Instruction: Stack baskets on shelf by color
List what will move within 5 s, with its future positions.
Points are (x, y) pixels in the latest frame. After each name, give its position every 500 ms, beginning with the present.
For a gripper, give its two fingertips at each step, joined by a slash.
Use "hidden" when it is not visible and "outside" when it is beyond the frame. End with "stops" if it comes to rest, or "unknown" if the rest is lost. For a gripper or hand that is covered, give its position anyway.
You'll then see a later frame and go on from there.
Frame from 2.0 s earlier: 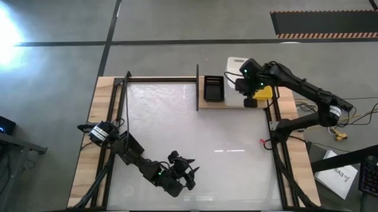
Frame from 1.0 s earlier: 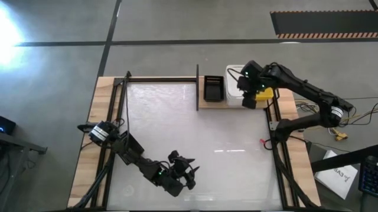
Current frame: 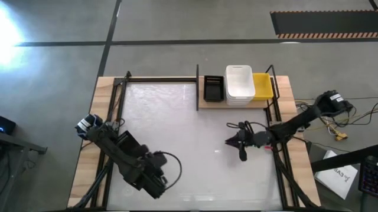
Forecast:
black plastic basket: (129, 146) (129, 146) (130, 147) (143, 151) (197, 141) (215, 98) (213, 81) (213, 83) (213, 86) stops
robot's left gripper: (156, 160)/(161, 167) (137, 153)/(142, 158) (134, 158)/(139, 162) (147, 169)/(148, 169) (200, 165)/(200, 165) (216, 111)/(216, 111) (213, 91)/(213, 91) (211, 95)/(211, 95) (212, 97)/(212, 97) (213, 93)/(213, 97) (219, 95)/(220, 100)
robot's right gripper: (225, 142)/(225, 141) (223, 154)/(223, 153) (217, 171)/(216, 170) (225, 179)/(225, 178) (240, 171)/(240, 170) (237, 172)/(237, 171) stops

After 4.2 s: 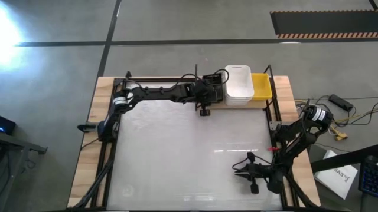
robot's left gripper: (212, 97)/(212, 98) (216, 91)/(216, 96) (214, 107)/(215, 113) (189, 122)/(191, 127) (169, 119)/(171, 124) (156, 119)/(156, 123) (150, 121)/(150, 125) (149, 129)/(149, 129) stops
robot's right gripper: (235, 175)/(235, 174) (235, 175)/(235, 174) (234, 175)/(234, 174) (225, 150)/(225, 150) (244, 122)/(244, 122) (241, 123)/(241, 123) stops

